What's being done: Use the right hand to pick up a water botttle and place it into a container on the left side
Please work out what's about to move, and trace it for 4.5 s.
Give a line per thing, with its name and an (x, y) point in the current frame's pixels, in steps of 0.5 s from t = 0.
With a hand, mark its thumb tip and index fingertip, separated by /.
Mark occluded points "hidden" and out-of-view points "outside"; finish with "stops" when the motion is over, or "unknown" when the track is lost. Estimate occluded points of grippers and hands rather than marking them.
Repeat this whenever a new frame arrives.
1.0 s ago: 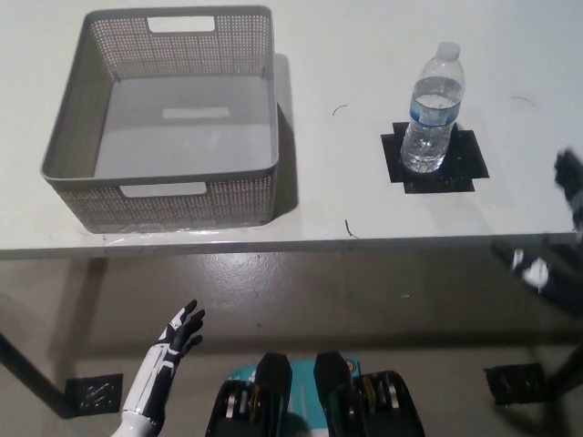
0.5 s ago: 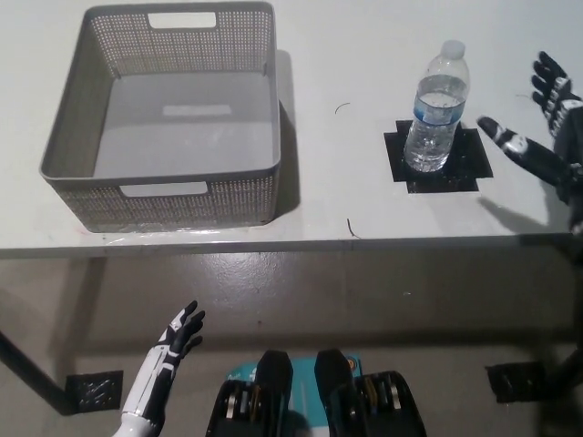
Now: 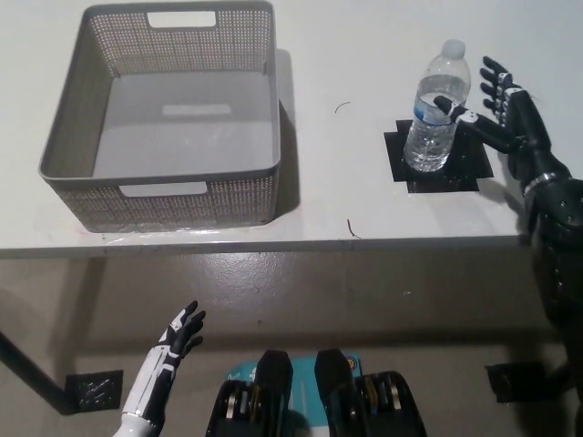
clear plastic water bottle: (436, 109) (436, 109) (408, 107) (377, 40) (271, 18) (216, 44) (204, 95) (185, 130) (182, 122) (178, 125)
left robot hand: (201, 339)/(196, 302) (202, 339)/(197, 302) (203, 336)/(198, 300) (203, 337)/(198, 300) (205, 333)/(200, 297) (214, 329)/(209, 293) (230, 326)/(227, 290) (241, 326)/(241, 290) (240, 336)/(241, 300) (233, 344)/(234, 307)
right robot hand: (435, 100)/(485, 58) (403, 104)/(446, 69) (381, 89)/(394, 72) (349, 20)/(362, 15) (230, 4)/(251, 0) (179, 38)/(195, 0) (191, 72)/(212, 4) (206, 75)/(242, 5) (268, 118)/(318, 56) (417, 269)/(469, 198)

